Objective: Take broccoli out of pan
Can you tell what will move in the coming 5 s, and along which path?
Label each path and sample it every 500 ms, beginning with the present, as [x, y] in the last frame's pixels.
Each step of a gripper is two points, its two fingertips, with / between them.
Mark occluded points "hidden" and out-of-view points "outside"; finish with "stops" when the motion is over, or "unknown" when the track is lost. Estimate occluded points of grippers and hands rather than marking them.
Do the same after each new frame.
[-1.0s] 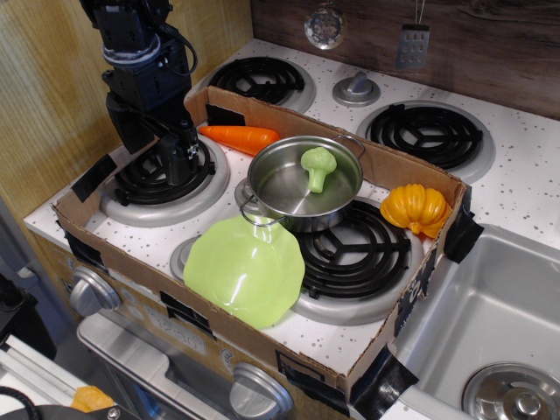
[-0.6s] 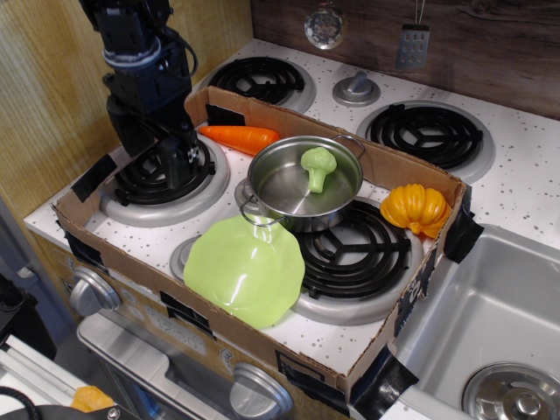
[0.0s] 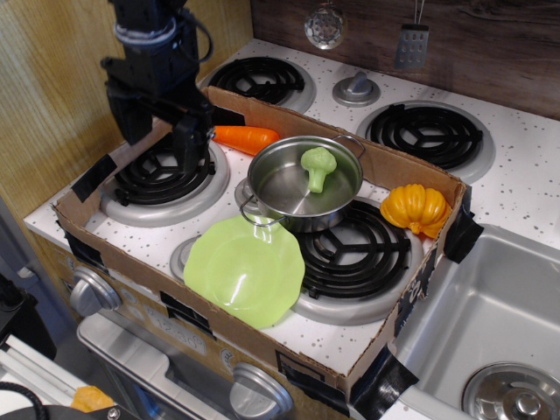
green toy broccoli: [318, 167] [318, 167] [318, 167] [318, 167] [318, 167] [317, 167] [316, 167] [299, 169] [287, 173] [254, 138] [182, 117]
black robot gripper: [133, 143]/[188, 171] [164, 114]/[227, 136] [235, 107]/[304, 124] [265, 137]/[332, 154] [271, 152]/[334, 169] [275, 159]/[333, 178] [277, 160]/[326, 184] [278, 165]/[308, 180] [269, 167]/[296, 178] [235, 130]/[264, 143] [163, 110]/[190, 124]

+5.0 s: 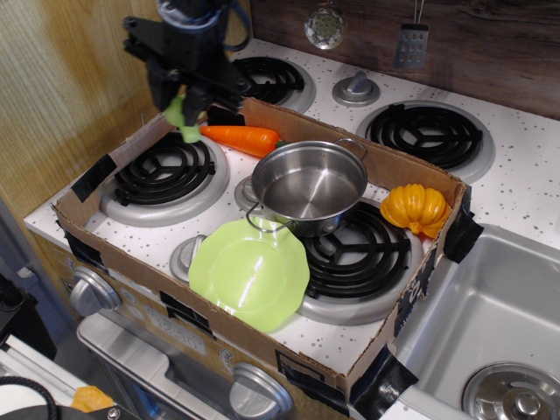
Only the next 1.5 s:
green toy broccoli: [182, 117] [151, 156] [149, 203] [150, 231]
black robot gripper: [163, 110]/[190, 124] [130, 153]/[159, 165] [125, 206]/[160, 213] [123, 205]/[186, 219]

